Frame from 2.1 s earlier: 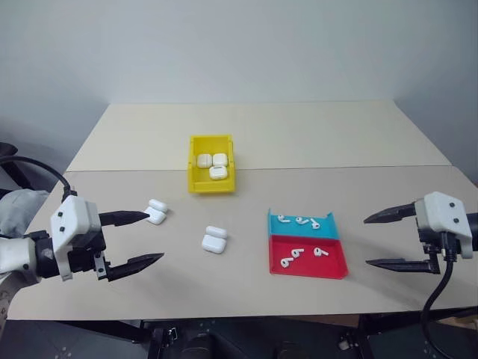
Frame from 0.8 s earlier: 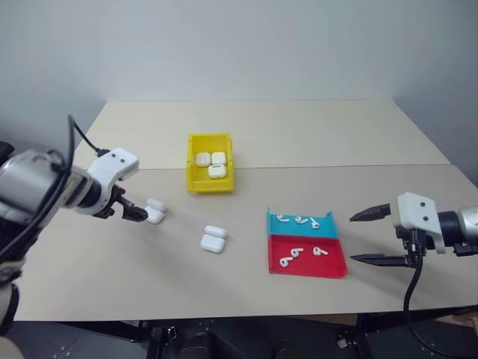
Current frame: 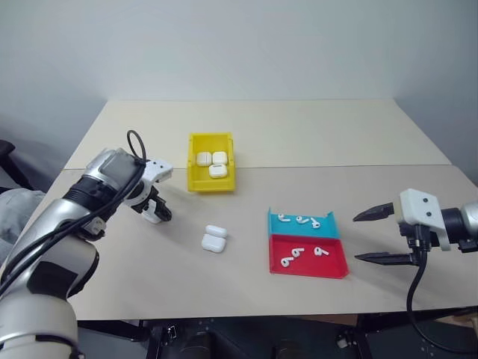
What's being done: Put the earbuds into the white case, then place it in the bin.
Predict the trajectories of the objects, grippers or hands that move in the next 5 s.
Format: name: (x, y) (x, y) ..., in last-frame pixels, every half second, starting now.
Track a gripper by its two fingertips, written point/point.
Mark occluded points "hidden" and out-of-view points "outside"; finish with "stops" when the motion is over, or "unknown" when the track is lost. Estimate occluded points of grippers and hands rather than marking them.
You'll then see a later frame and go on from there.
white earbud charging case: (155, 212) (155, 212) (159, 209) (176, 195) (213, 221) (223, 243) (220, 247) (219, 248) (219, 248) (218, 249) (223, 243)
left gripper: (147, 207)/(170, 218) (147, 210)/(167, 220) (151, 208)/(168, 219) (170, 190)/(187, 209) (214, 209)/(226, 234) (231, 227)/(238, 260) (226, 232)/(235, 264) (225, 233)/(234, 265) (225, 233)/(233, 265) (224, 234)/(233, 265) (230, 228)/(239, 261)
right gripper: (353, 220)/(354, 257) (354, 221)/(355, 258) (354, 219)/(355, 256) (354, 207)/(358, 245) (328, 229)/(336, 264) (297, 243)/(300, 267) (288, 247)/(291, 266) (284, 252)/(287, 268) (283, 256)/(285, 266) (283, 258)/(285, 266) (280, 233)/(281, 242)

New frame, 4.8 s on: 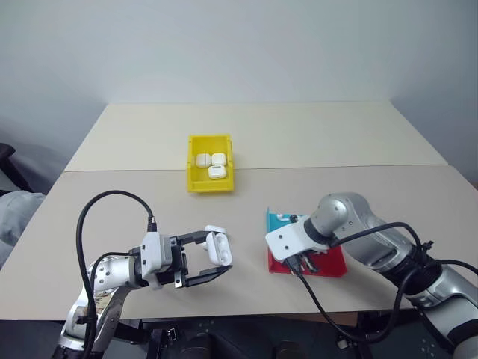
white earbud charging case: (218, 249) (230, 234) (248, 228) (253, 229) (254, 231) (255, 232) (247, 239) (243, 242) (244, 247) (246, 252) (248, 255)
white earbud: hidden (277, 176) (274, 171) (267, 196) (260, 214) (260, 221) (252, 229) (245, 232) (245, 237) (248, 242) (249, 244)
left gripper: (224, 234)/(233, 266) (240, 218)/(247, 253) (259, 211)/(264, 250) (260, 210)/(267, 254) (259, 211)/(268, 256) (260, 213)/(268, 257) (254, 222)/(260, 260) (247, 227)/(256, 259) (247, 231)/(257, 263) (249, 237)/(259, 269) (251, 239)/(260, 271)
right gripper: (283, 258)/(285, 266) (276, 194)/(276, 207) (270, 163)/(268, 179) (262, 186)/(261, 204) (256, 204)/(256, 221) (256, 205)/(256, 231) (281, 201)/(285, 231) (310, 198)/(316, 221) (308, 203)/(314, 222) (300, 209)/(304, 226) (297, 213)/(300, 226)

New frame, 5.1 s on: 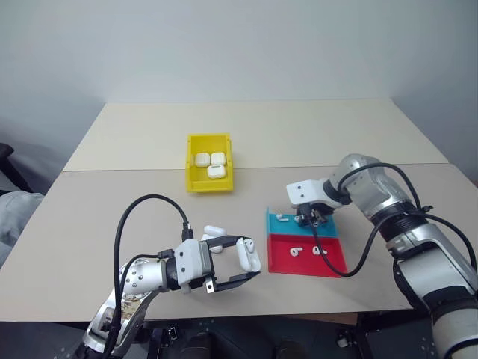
white earbud charging case: (248, 255) (249, 255) (249, 249) (265, 226) (273, 219) (274, 220) (275, 220) (282, 224) (289, 230) (278, 203) (250, 157)
white earbud: (249, 245) (250, 245) (251, 239) (268, 215) (276, 209) (277, 210) (278, 211) (279, 212) hidden hidden hidden
white earbud: (302, 221) (302, 221) (297, 200) (302, 180) (295, 205) (290, 214) (284, 224) (288, 231) (296, 236) hidden hidden
left gripper: (251, 239)/(261, 271) (252, 239)/(261, 271) (253, 233)/(261, 266) (272, 209)/(278, 244) (280, 202)/(287, 239) (280, 203)/(287, 240) (281, 204)/(287, 240) (286, 208)/(293, 243) (292, 214)/(297, 247) (277, 191)/(286, 218) (243, 151)/(259, 166)
right gripper: (297, 214)/(300, 225) (297, 215)/(299, 224) (296, 195)/(295, 206) (301, 174)/(297, 188) (295, 197)/(291, 215) (294, 203)/(290, 225) (293, 209)/(289, 236) (289, 209)/(286, 228) (275, 218)/(275, 221) (284, 205)/(284, 208) (297, 175)/(297, 178)

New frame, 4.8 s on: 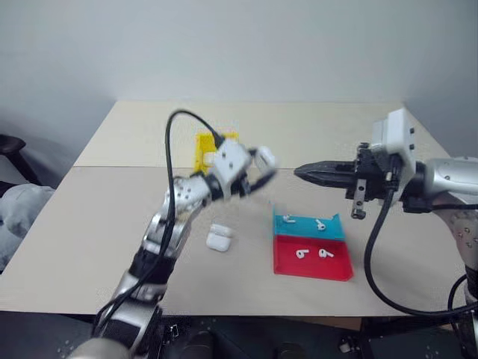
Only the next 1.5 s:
white earbud charging case: (264, 160) (228, 153) (224, 157) (220, 161)
left gripper: (258, 151)/(276, 172) (220, 151)/(235, 156) (208, 166)/(222, 183) (197, 181)/(210, 209)
right gripper: (294, 171)/(294, 174) (302, 182)/(302, 185) (319, 200)/(319, 203) (335, 219)/(335, 221)

